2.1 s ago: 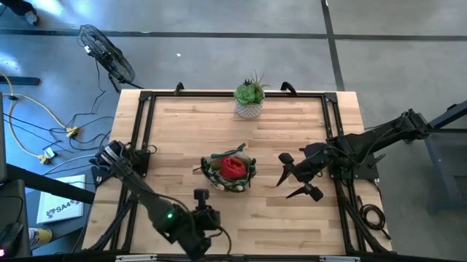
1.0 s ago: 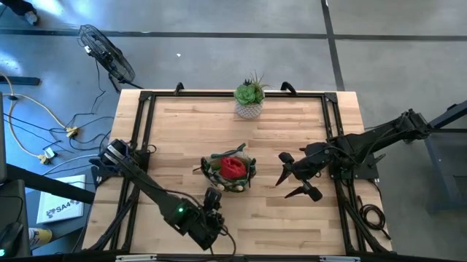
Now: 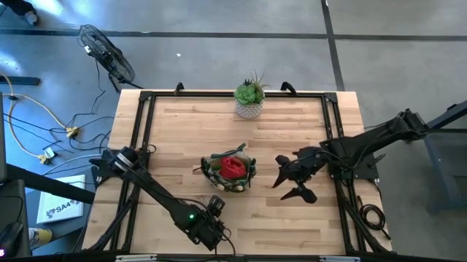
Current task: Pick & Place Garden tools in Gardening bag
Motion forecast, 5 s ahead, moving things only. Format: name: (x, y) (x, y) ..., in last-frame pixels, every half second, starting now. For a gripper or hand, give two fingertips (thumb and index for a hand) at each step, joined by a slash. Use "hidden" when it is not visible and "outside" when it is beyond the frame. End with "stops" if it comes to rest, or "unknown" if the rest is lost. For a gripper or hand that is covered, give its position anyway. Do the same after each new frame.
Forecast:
wooden-handled garden trowel: hidden hidden hidden hidden (207, 219) (206, 223) (206, 222) (213, 214) (207, 194) (207, 186) (207, 180)
robot's left gripper: (218, 214)/(213, 222) (219, 214)/(214, 222) (217, 216)/(214, 221) (216, 217)/(215, 220) (214, 214)/(214, 217) (214, 218)/(214, 221) (214, 218)/(214, 221) (221, 208)/(222, 211) (217, 183)/(219, 186) (215, 168)/(217, 172) (215, 168)/(217, 171)
robot's right gripper: (280, 199)/(273, 188) (279, 207)/(272, 196) (280, 208)/(272, 197) (288, 219)/(278, 209) (263, 209)/(259, 196) (255, 193)/(252, 180) (260, 186)/(257, 174) (256, 181)/(252, 170) (255, 183)/(251, 172) (251, 187)/(246, 177) (247, 181)/(242, 172)

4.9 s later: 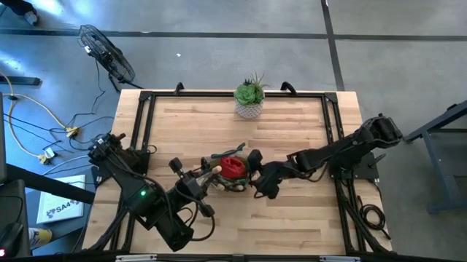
green patterned gardening bag: (229, 171) (230, 170) (237, 171) (256, 174) (252, 166) (253, 164) (258, 167) (264, 167) (267, 169) stops
wooden-handled garden trowel: (207, 180) (207, 180) (207, 180) (207, 180) (207, 180) (207, 180) (207, 180) (208, 176) (211, 167) (222, 157) (244, 138)
robot's left gripper: (215, 167)/(217, 170) (215, 168)/(217, 171) (215, 168)/(217, 171) (215, 168)/(217, 171) (214, 167)/(216, 170) (214, 168)/(216, 172) (214, 169)/(216, 172) (215, 169)/(217, 172) (216, 157)/(218, 160) (221, 143)/(222, 146) (245, 132)/(246, 135)
robot's right gripper: (247, 183)/(242, 173) (250, 183)/(247, 179) (257, 176)/(257, 176) (274, 161)/(274, 161) (270, 154)/(270, 154) (273, 156)/(273, 156) (280, 165)/(280, 165) (289, 161)/(289, 161) (290, 168)/(290, 168) (292, 174)/(292, 174) (291, 174)/(291, 174)

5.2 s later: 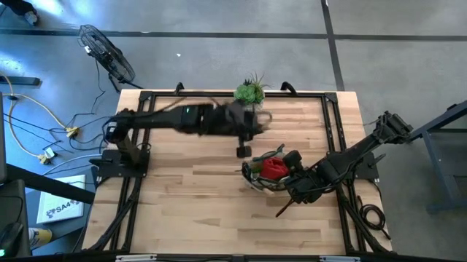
wooden-handled garden trowel: (255, 128) (258, 129) (255, 146) (258, 169) (258, 182) (258, 187) (259, 187) (259, 185) (259, 180) (257, 177) (240, 180)
robot's left gripper: (260, 127)/(261, 130) (270, 126)/(270, 129) (267, 145)/(266, 148) (266, 171)/(264, 174) (266, 193)/(264, 195) (267, 194)/(265, 196) (267, 194)/(265, 196) (271, 192)/(269, 194) (270, 178)/(268, 181) (270, 177)/(268, 180) (261, 190)/(259, 193)
robot's right gripper: (291, 175)/(291, 175) (291, 175)/(291, 175) (293, 171)/(293, 171) (291, 165)/(291, 165) (286, 158)/(286, 158) (284, 155)/(284, 153) (288, 157)/(286, 149) (293, 160)/(290, 149) (292, 155)/(290, 145) (295, 150)/(296, 139) (287, 178)/(289, 165)

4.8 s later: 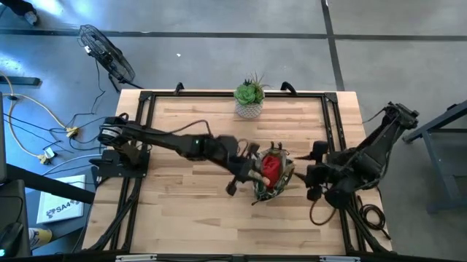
wooden-handled garden trowel: (255, 178) (217, 183) (194, 162) (209, 160) (223, 157) (238, 155) (241, 154) (245, 152) (249, 154) (253, 159) (257, 163)
robot's left gripper: (266, 179)/(265, 182) (234, 180)/(233, 183) (201, 162)/(201, 165) (220, 158)/(220, 161) (242, 156)/(241, 159) (249, 151)/(248, 154) (257, 155)/(257, 158) (257, 148)/(257, 151) (262, 148)/(262, 151) (265, 152)/(265, 154) (265, 161)/(265, 164)
robot's right gripper: (293, 169)/(295, 156) (283, 184)/(284, 169) (277, 185)/(278, 171) (267, 198)/(267, 183) stops

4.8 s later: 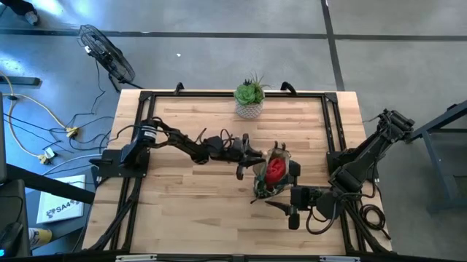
robot's left gripper: (265, 158)/(265, 160) (265, 166)/(265, 168) (265, 163)/(265, 166) (265, 160)/(265, 163) (264, 162)/(264, 164) (264, 164)/(263, 167) (265, 160)/(263, 168) (265, 152)/(264, 162) (263, 146)/(263, 156) (234, 130)/(234, 131) (190, 127)/(190, 127)
robot's right gripper: (266, 201)/(266, 186) (266, 202)/(266, 187) (266, 202)/(266, 187) (266, 202)/(266, 187) (266, 202)/(266, 187) (266, 202)/(266, 187) (266, 202)/(266, 187) (266, 204)/(266, 189) (266, 201)/(266, 186) (294, 169)/(294, 168) (313, 151)/(313, 151)

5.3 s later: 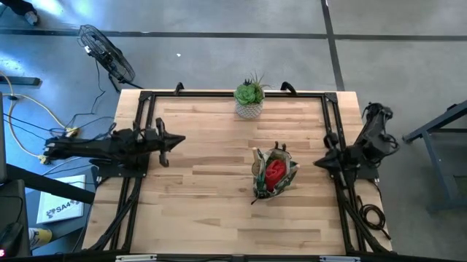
human hand: outside outside outside outside outside outside outside outside (1, 258)/(13, 249) (1, 255)/(11, 245) (0, 249)/(8, 239)
robot's left gripper: (186, 137)/(186, 137) (188, 145)/(188, 145) (188, 148)/(188, 148) (188, 152)/(188, 152) (188, 151)/(188, 151) (189, 156)/(189, 156) stops
robot's right gripper: (314, 164)/(314, 164) (306, 167)/(306, 167) (298, 161)/(298, 161) (298, 139)/(298, 139) stops

